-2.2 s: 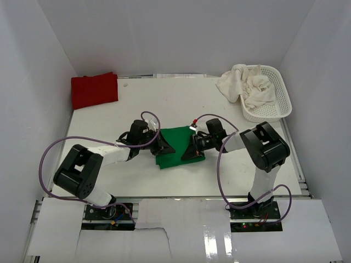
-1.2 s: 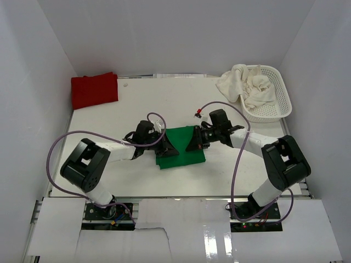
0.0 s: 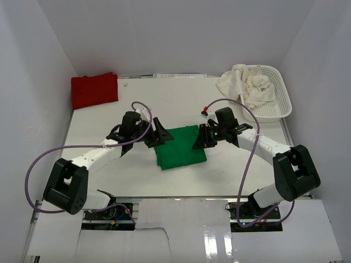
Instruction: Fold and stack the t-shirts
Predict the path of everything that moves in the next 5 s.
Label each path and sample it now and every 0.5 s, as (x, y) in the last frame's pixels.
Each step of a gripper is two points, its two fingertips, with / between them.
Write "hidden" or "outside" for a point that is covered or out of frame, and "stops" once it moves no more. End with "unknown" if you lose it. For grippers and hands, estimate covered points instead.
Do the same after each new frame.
green t-shirt: (179, 147) (180, 147) (180, 147) (181, 147) (183, 146) (182, 145) (176, 137) (163, 115) (143, 96) (129, 85) (116, 83)
robot's left gripper: (165, 143)/(173, 138) (148, 158)/(160, 151) (152, 153)/(162, 147) (157, 148)/(166, 143) (160, 147)/(166, 143) (163, 146)/(163, 146) (159, 129)/(159, 129) (146, 108)/(146, 108) (129, 88)/(129, 88) (117, 79)/(117, 79) (99, 77)/(99, 77)
robot's right gripper: (193, 148)/(193, 148) (194, 147)/(198, 146) (196, 144)/(200, 144) (199, 143)/(202, 143) (199, 143)/(203, 143) (200, 143)/(203, 142) (200, 143)/(204, 142) (201, 143)/(205, 143) (203, 146)/(207, 145) (203, 149)/(207, 148) (204, 150)/(208, 150)

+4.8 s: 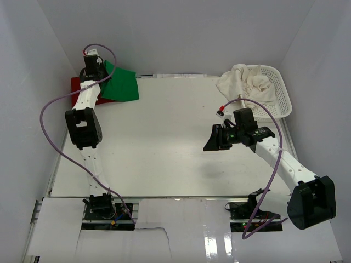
green t-shirt: (120, 83) (109, 82) (102, 77) (100, 76) (98, 76) (98, 83) (98, 85) (96, 85) (94, 85) stops
robot's left gripper: (106, 77)/(106, 77) (93, 77)/(93, 77) (89, 70)/(89, 70) (89, 69)/(89, 69) (84, 66)/(84, 66) (90, 76)/(90, 76) (89, 79)/(89, 79) (81, 79)/(81, 79) (77, 80)/(77, 80) (70, 85)/(80, 79) (74, 82)/(84, 76)
robot's right gripper: (204, 149)/(208, 149) (204, 152)/(208, 151) (204, 151)/(208, 151) (203, 155)/(207, 155) (203, 156)/(207, 156) (202, 156)/(206, 156) (201, 157)/(205, 158) (200, 156)/(204, 156) (199, 157)/(204, 158) (197, 159)/(202, 159) (196, 160)/(201, 160)

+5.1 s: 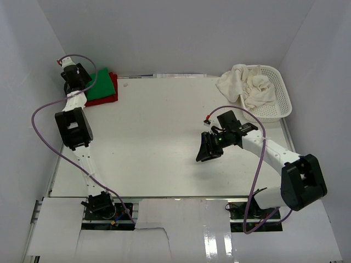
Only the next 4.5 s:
robot's left gripper: (76, 80)/(86, 74) (94, 79)/(94, 79) (90, 81)/(90, 81) (84, 81)/(84, 81) (77, 81)/(77, 81) (79, 84)/(79, 84) (79, 85)/(79, 85) (87, 65)/(87, 65) (92, 74)/(95, 73) (77, 96)/(94, 88)
robot's right gripper: (196, 160)/(201, 160) (196, 158)/(200, 158) (195, 158)/(200, 158) (193, 156)/(198, 156) (190, 156)/(195, 156) (189, 156)/(194, 156) (189, 157)/(194, 157) (193, 160)/(198, 160) (195, 155)/(199, 154) (198, 146)/(208, 139)

